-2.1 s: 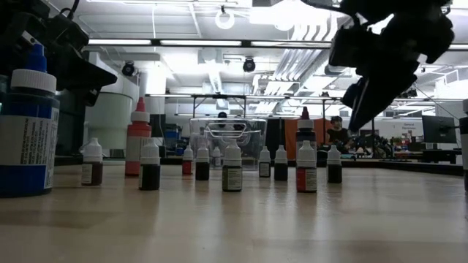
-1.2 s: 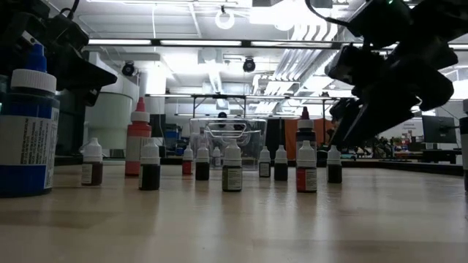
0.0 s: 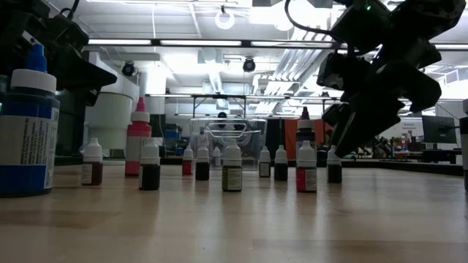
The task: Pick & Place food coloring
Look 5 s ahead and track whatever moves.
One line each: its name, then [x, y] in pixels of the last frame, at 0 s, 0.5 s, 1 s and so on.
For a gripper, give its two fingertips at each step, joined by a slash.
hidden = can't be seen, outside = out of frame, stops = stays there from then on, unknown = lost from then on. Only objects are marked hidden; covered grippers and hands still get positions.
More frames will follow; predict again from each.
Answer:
dark food coloring bottle: [334, 164] [334, 164] [334, 164] [330, 147] [312, 105] [271, 61] [240, 82] [230, 122] [231, 140] hidden hidden
robot's right gripper: [336, 156]/[328, 158] [333, 160]/[325, 162] [331, 159]/[324, 161] [330, 159]/[328, 160] [303, 84]/[302, 87] [268, 45]/[269, 47] [233, 77]/[235, 78] [226, 118]/[229, 118] [228, 131]/[230, 131] [226, 140]/[229, 141] [228, 146]/[231, 146]

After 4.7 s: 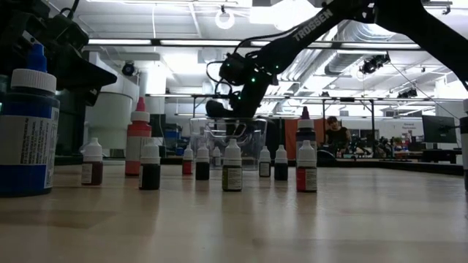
robot's right gripper: [226, 143]/[229, 144] [227, 146]/[231, 147] [226, 146]/[230, 147] [225, 146]/[230, 147] [220, 144]/[228, 147] [215, 115]/[223, 119] [252, 60]/[252, 66] [326, 24]/[311, 35] [328, 50]/[328, 67] [299, 102]/[325, 111] [296, 135]/[325, 138]

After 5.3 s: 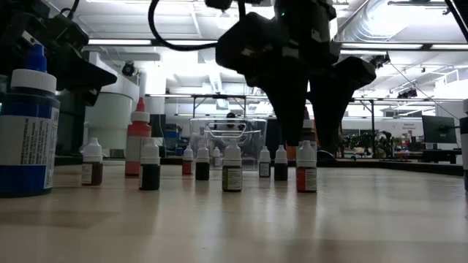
red-label food coloring bottle: [306, 167] [306, 167] [306, 167] [306, 167] [307, 167] [307, 167] [300, 143] [289, 102] [263, 53] [250, 90] [238, 128]
robot's right gripper: [298, 146]/[326, 147] [297, 152]/[321, 154] [296, 158]/[315, 159] [300, 158]/[314, 158] [302, 157]/[315, 158] [306, 157]/[312, 157] [307, 152]/[311, 153] [289, 91]/[293, 94] [264, 47]/[266, 49] [232, 82]/[235, 84] [229, 117]/[232, 118]

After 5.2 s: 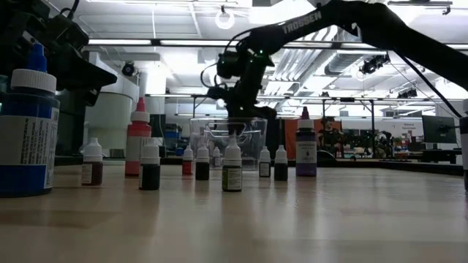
robot's right gripper: [230, 135]/[233, 136] [236, 141]/[239, 142] [231, 150]/[234, 151] [231, 151]/[235, 152] [229, 151]/[236, 153] [218, 105]/[228, 110] [245, 44]/[252, 51] [288, 45]/[295, 51] [264, 100]/[268, 113] [258, 120]/[252, 130] [235, 139]/[231, 146]

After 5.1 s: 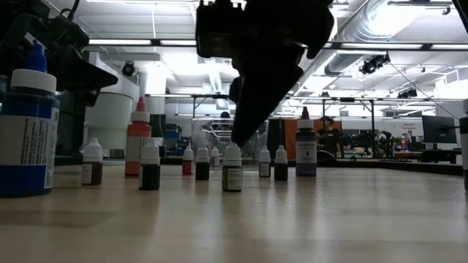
green-label food coloring bottle: [233, 167] [233, 167] [233, 167] [233, 167] [233, 167] [226, 154] [203, 73] hidden [208, 3] [229, 48] [241, 99]
robot's right gripper: [237, 142]/[234, 148] [233, 148]/[231, 152] [233, 152]/[231, 156] [233, 157]/[231, 160] [230, 161]/[229, 163] [230, 160]/[230, 162] [208, 71]/[209, 75] outside outside [226, 44]/[228, 46] [238, 99]/[241, 100]

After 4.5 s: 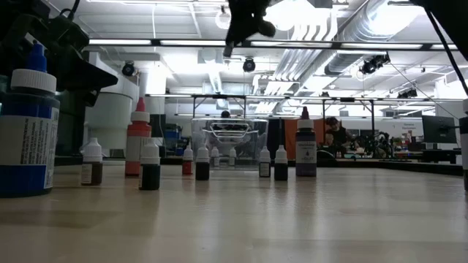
green-label food coloring bottle: [229, 48] [241, 99] [241, 124] [241, 137] [230, 131] [228, 143] [225, 150] [224, 154] stops
robot's right gripper: [226, 44]/[228, 46] [238, 99]/[241, 100] [238, 122]/[241, 123] [238, 132]/[241, 133] [226, 133]/[230, 134] [225, 144]/[229, 144] [219, 147]/[223, 147] [222, 151]/[225, 151] stops

